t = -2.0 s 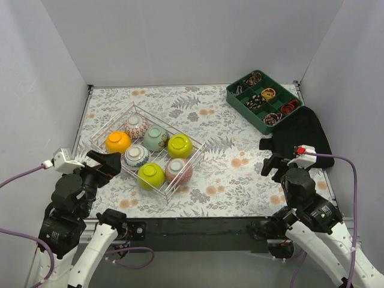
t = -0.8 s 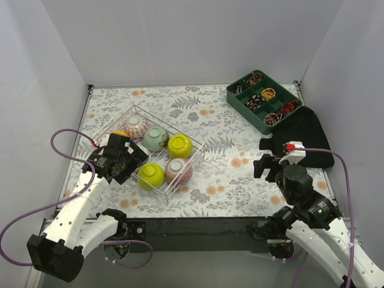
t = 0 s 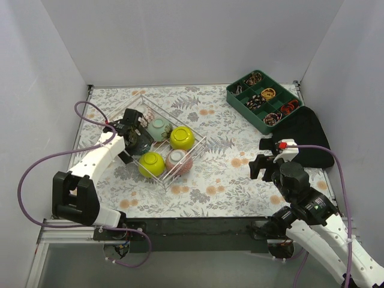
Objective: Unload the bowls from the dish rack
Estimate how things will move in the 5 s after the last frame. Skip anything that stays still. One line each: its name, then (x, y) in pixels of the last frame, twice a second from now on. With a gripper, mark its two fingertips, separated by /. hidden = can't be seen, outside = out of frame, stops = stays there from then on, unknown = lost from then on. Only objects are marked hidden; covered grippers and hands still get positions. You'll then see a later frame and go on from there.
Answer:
white wire dish rack: (151, 141) (155, 132) stops
blue and white bowl: (140, 145) (143, 136) (143, 136) (143, 136) (143, 136) hidden hidden hidden hidden (147, 132) (149, 131)
lime green bowl: (151, 164) (152, 154) stops
pale mint flower bowl: (160, 129) (163, 121) (163, 121) (163, 121) (163, 121) hidden hidden hidden hidden hidden hidden
red and white patterned bowl: (142, 116) (148, 107) stops
pink speckled bowl: (179, 162) (178, 154) stops
robot's left gripper: (132, 159)/(149, 145) (128, 138)/(147, 127) (136, 120)/(159, 118) (136, 131)/(156, 133) (137, 130)/(157, 131) (135, 133)/(153, 136) (137, 133)/(154, 137) (139, 132)/(152, 136) (143, 129)/(157, 132) (145, 127)/(159, 130) (146, 124)/(161, 126)
robot's right gripper: (250, 162)/(271, 160) (247, 161)/(268, 158) (245, 163)/(265, 158) (243, 163)/(263, 158) (242, 162)/(262, 156) (242, 163)/(262, 155) (241, 163)/(261, 155) (241, 163)/(261, 155) (241, 163)/(261, 154) (238, 163)/(257, 154) (231, 166)/(248, 155)

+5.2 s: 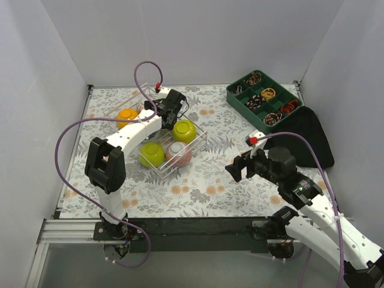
blue and white bowl: (149, 130) (150, 129) (152, 126) (156, 124) (160, 121) (165, 119) (181, 121) hidden (239, 140) (239, 140) (237, 138)
robot's left gripper: (146, 123)/(161, 124) (147, 122)/(162, 123) (148, 121)/(163, 119) (149, 114)/(165, 111) (154, 114)/(170, 110) (154, 110)/(169, 104) (131, 102)/(154, 91) (120, 140)/(144, 133) (119, 152)/(142, 144) (121, 154)/(144, 146) (122, 156)/(146, 149)
robot's right gripper: (225, 166)/(241, 155) (212, 162)/(225, 151) (202, 157)/(213, 146) (183, 142)/(192, 132) (164, 132)/(170, 123) (160, 124)/(160, 124) (168, 125)/(168, 125) (212, 140)/(212, 140) (234, 148)/(234, 147) (232, 148)/(232, 148) (231, 153)/(238, 144)

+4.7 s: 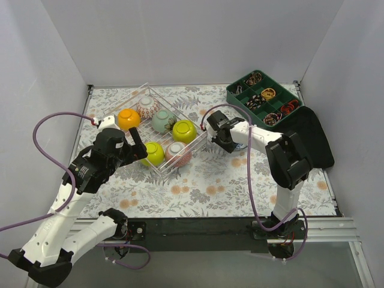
lime green bowl: (152, 154) (152, 154) (151, 154) (151, 150) (151, 145) (147, 139) (142, 137) stops
robot's left gripper: (122, 154)/(145, 147) (123, 157)/(146, 150) (134, 153)/(157, 148) (148, 148)/(169, 140) (149, 148)/(168, 141) (137, 139)/(157, 134) (128, 132)/(148, 130) (134, 126)/(155, 127) (134, 132)/(152, 134) (134, 133)/(151, 136) (134, 133)/(149, 136)
robot's right gripper: (232, 150)/(234, 147) (231, 152)/(242, 140) (233, 139)/(251, 128) (234, 154)/(251, 143) (233, 153)/(250, 142) (235, 151)/(252, 142) (235, 152)/(253, 143) (236, 156)/(253, 146) stops

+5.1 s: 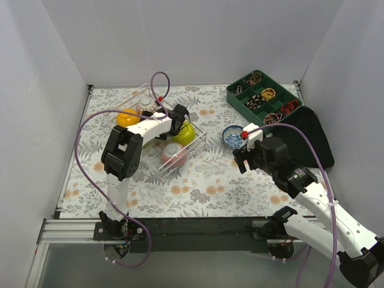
lime green bowl: (141, 136) (141, 137) (143, 136) (141, 132) (145, 126) (158, 124) (172, 121) (182, 118) (212, 128) (247, 159) (254, 168)
robot's left gripper: (134, 133)/(149, 136) (136, 134)/(151, 138) (140, 130)/(154, 131) (136, 125)/(151, 124) (138, 121)/(153, 116) (151, 120)/(164, 112) (164, 115)/(176, 106) (174, 122)/(185, 112) (168, 118)/(184, 107) (148, 120)/(169, 113) (147, 125)/(168, 120)
robot's right gripper: (235, 158)/(251, 147) (233, 158)/(249, 147) (230, 159)/(245, 147) (223, 159)/(237, 147) (209, 154)/(220, 142) (192, 143)/(201, 131) (178, 132)/(186, 120) (173, 127)/(176, 123) (188, 131)/(189, 130) (226, 154)/(228, 153) (246, 172)/(247, 171)

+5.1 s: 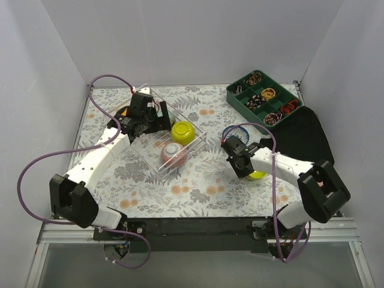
pale mint flower bowl: (163, 122) (163, 122) (163, 122) (163, 122) (163, 122) (162, 122) (162, 122) (159, 124) (156, 123) (155, 120) (172, 119)
robot's left gripper: (149, 129)/(170, 124) (152, 138)/(172, 133) (146, 130)/(161, 116) (144, 130)/(156, 114) (148, 130)/(158, 115) (152, 130)/(161, 115) (153, 129)/(160, 115) (148, 129)/(156, 117) (142, 128)/(154, 119) (142, 117)/(157, 114) (160, 112)/(175, 121)
robot's right gripper: (244, 175)/(245, 174) (235, 176)/(249, 168) (229, 156)/(248, 149) (229, 157)/(247, 149) (230, 157)/(247, 148) (229, 159)/(246, 149) (228, 161)/(244, 151) (227, 163)/(242, 151) (224, 161)/(238, 150) (218, 158)/(232, 146) (208, 151)/(221, 139)

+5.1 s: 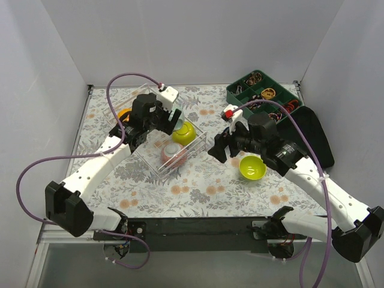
pale mint flower bowl: (175, 119) (189, 121) (202, 135) (207, 140) (216, 145) (218, 149) (224, 155) hidden (226, 160) stops
robot's left gripper: (160, 111)/(176, 121) (176, 114)/(187, 131) (191, 124)/(197, 144) (197, 128)/(202, 148) (200, 133)/(203, 153) (190, 126)/(202, 148) (155, 117)/(177, 124) (147, 130)/(167, 126) (148, 135)/(168, 131) (150, 143)/(170, 139) (151, 149)/(170, 146)
robot's right gripper: (208, 151)/(220, 138) (209, 135)/(218, 123) (205, 133)/(206, 120) (203, 142)/(201, 134) (203, 146)/(203, 145) (213, 154)/(213, 153) (217, 166)/(218, 165) (213, 163)/(214, 162) (212, 167)/(213, 165) (206, 168)/(217, 157) (207, 160)/(221, 150)

